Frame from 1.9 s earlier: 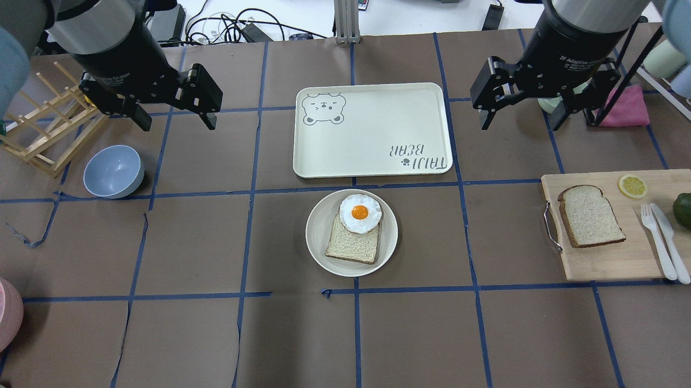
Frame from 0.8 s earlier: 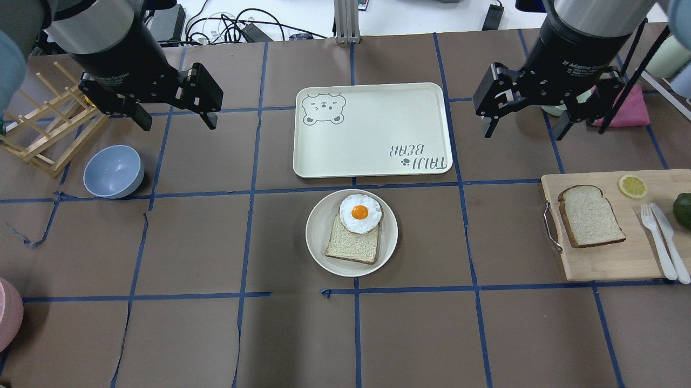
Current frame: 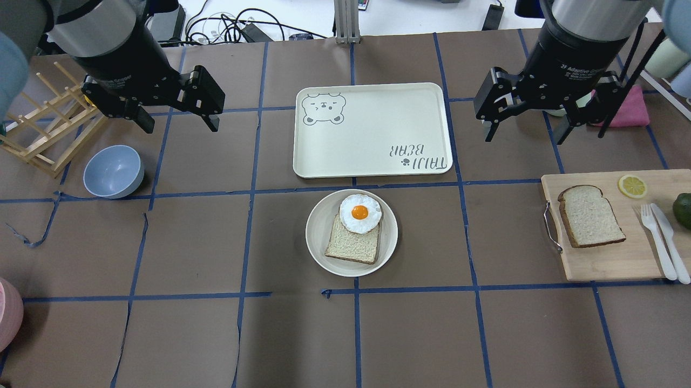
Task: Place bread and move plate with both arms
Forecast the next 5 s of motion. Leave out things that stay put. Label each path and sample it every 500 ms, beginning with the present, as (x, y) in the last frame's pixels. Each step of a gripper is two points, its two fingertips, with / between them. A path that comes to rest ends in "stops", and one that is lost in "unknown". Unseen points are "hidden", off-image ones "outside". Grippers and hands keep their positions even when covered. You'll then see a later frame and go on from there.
robot's right gripper: (489, 136)/(553, 140) (489, 139)/(553, 142) (493, 139)/(556, 143) (553, 138)/(611, 144) (565, 158)/(615, 164) (561, 180)/(607, 187) (557, 188)/(600, 196) (559, 196)/(597, 202) (564, 201)/(587, 205) (571, 202)/(581, 203) (578, 193)/(587, 195)

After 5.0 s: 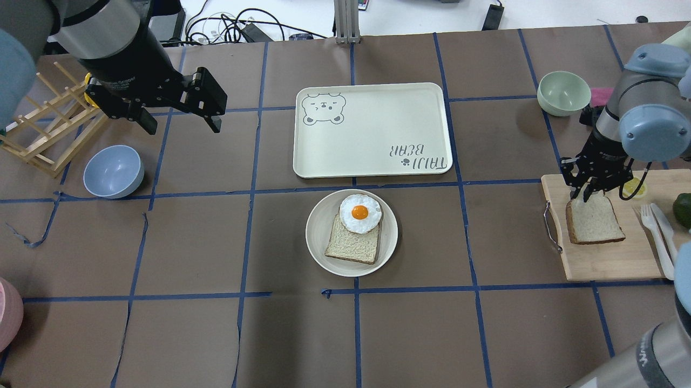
slice of bread: (594, 216) (585, 199) (515, 176) (449, 185) (369, 208) (357, 215) (356, 222) (345, 220) stops
robot's left gripper: (157, 130)/(216, 127) (158, 130)/(216, 127) (157, 130)/(216, 127) (157, 130)/(216, 128) (157, 131)/(216, 128) (157, 131)/(216, 128) (157, 131)/(216, 128) (157, 130)/(216, 128) (157, 131)/(216, 128) (174, 136)/(232, 131) (231, 168)/(285, 158)
robot's right gripper: (577, 194)/(586, 196) (587, 171)/(595, 173) (512, 153)/(519, 154) (422, 161)/(428, 163) (369, 180)/(374, 184) (355, 189)/(360, 193) (356, 195)/(362, 198) (342, 175)/(374, 196) (362, 158)/(403, 174) (434, 126)/(482, 135) (503, 122)/(561, 122)

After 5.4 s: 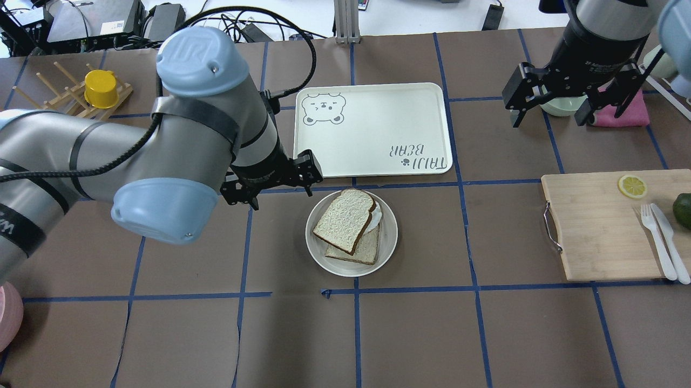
slice of bread: (345, 221) (345, 221) (345, 221) (345, 221) (345, 221) (345, 221) (348, 217) (350, 214) (352, 210) (354, 200) (356, 171)
white plate with bread and egg: (352, 233) (352, 233) (352, 233) (352, 233) (352, 233) (352, 233) (354, 230) (356, 227) (358, 222) (359, 214) (361, 185)
robot's left gripper: (258, 203)/(306, 190) (268, 237)/(310, 220) (282, 250)/(318, 230) (287, 257)/(320, 236) (287, 265)/(319, 245) (292, 263)/(317, 247) (316, 251)/(318, 249) (317, 246)/(319, 245) (318, 238)/(320, 237) (319, 230)/(321, 228) (323, 189)/(325, 187)

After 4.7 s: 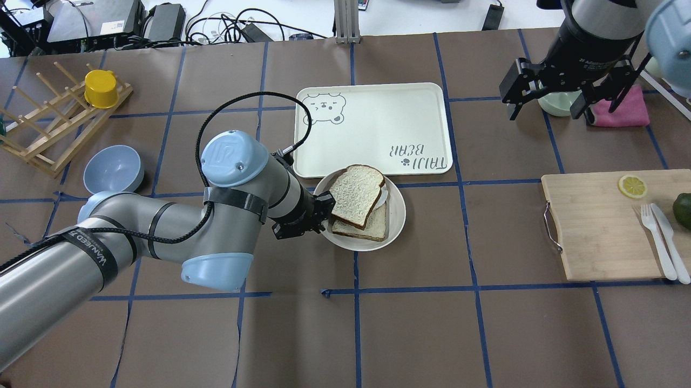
slice of bread: (355, 196) (357, 154) (364, 118) (365, 109) stops
white plate with bread and egg: (360, 210) (362, 168) (370, 132) (371, 120) stops
robot's left gripper: (319, 218)/(321, 217) (327, 167)/(329, 166) (337, 146)/(338, 145) (339, 139)/(340, 138) (338, 142)/(339, 140) (338, 143)/(340, 141) (324, 139)/(343, 119) (286, 129)/(318, 106) (225, 125)/(272, 110) (173, 131)/(232, 125) (168, 121)/(227, 119)

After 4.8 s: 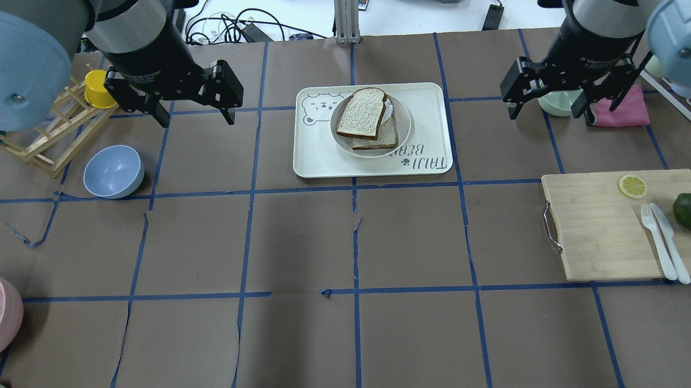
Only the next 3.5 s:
robot's left gripper: (170, 123)/(230, 119) (160, 117)/(219, 117) (151, 117)/(210, 116) stops
robot's right gripper: (514, 114)/(572, 113) (514, 114)/(572, 114) (514, 115)/(572, 114) (514, 114)/(572, 114) (514, 108)/(573, 108) (505, 101)/(566, 99) (487, 109)/(548, 103) (485, 111)/(545, 105)

